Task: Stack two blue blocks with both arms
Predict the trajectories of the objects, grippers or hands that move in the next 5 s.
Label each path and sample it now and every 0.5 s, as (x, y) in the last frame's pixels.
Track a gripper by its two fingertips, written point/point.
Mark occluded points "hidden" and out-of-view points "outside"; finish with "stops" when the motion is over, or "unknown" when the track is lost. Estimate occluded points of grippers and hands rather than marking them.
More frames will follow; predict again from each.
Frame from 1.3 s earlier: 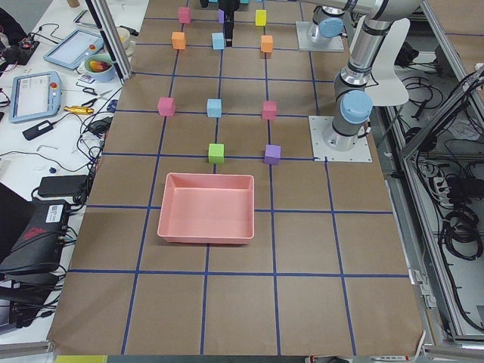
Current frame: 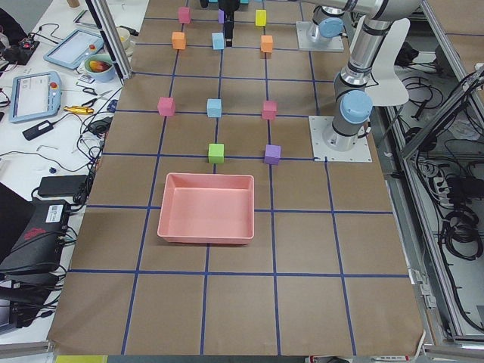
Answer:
light blue block: (218, 41) (218, 41) (218, 41) (218, 41) (218, 41) (218, 41) (210, 43) (197, 47) (192, 56) (187, 65) (184, 72)
left gripper: outside outside outside (213, 32)/(213, 26) (216, 39)/(216, 33) (216, 43)/(216, 38) (208, 46)/(208, 41) (195, 50)/(195, 44) (190, 59)/(190, 53) (185, 68)/(185, 63) (181, 74)/(182, 69)
right gripper: (228, 47)/(228, 40) (228, 47)/(228, 40) (228, 47)/(228, 40) (228, 47)/(228, 40) (228, 47)/(228, 40) (226, 53)/(226, 46) (221, 70)/(221, 62) (214, 91)/(214, 83) (213, 101)/(213, 93) (213, 110)/(213, 101) (211, 113)/(211, 105)

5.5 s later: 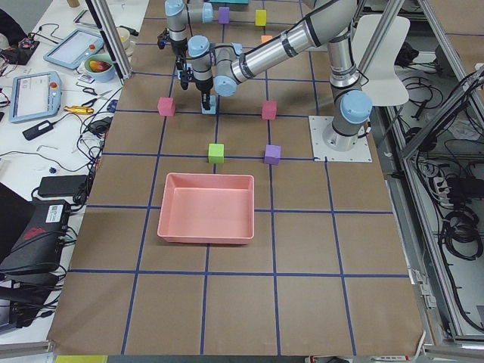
light blue block: (209, 104) (201, 92) (194, 80) (187, 68) (184, 62) stops
right gripper: (206, 109)/(207, 102) (199, 97)/(200, 90) (192, 84)/(192, 77) (185, 73)/(186, 66) (182, 66)/(183, 59) (181, 65)/(182, 58) (181, 67)/(182, 59) (184, 58)/(185, 50) (188, 45)/(188, 38) (204, 34)/(204, 28) (226, 34)/(226, 27)

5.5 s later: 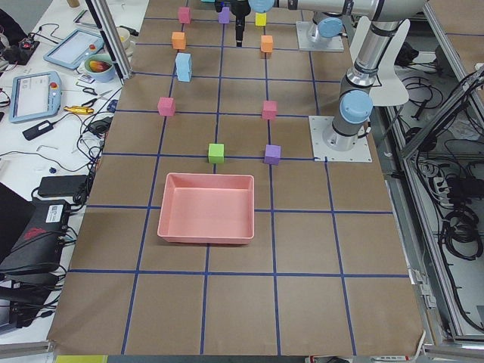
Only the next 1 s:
right gripper: (239, 47)/(239, 40) (234, 49)/(234, 42) (229, 51)/(229, 44)

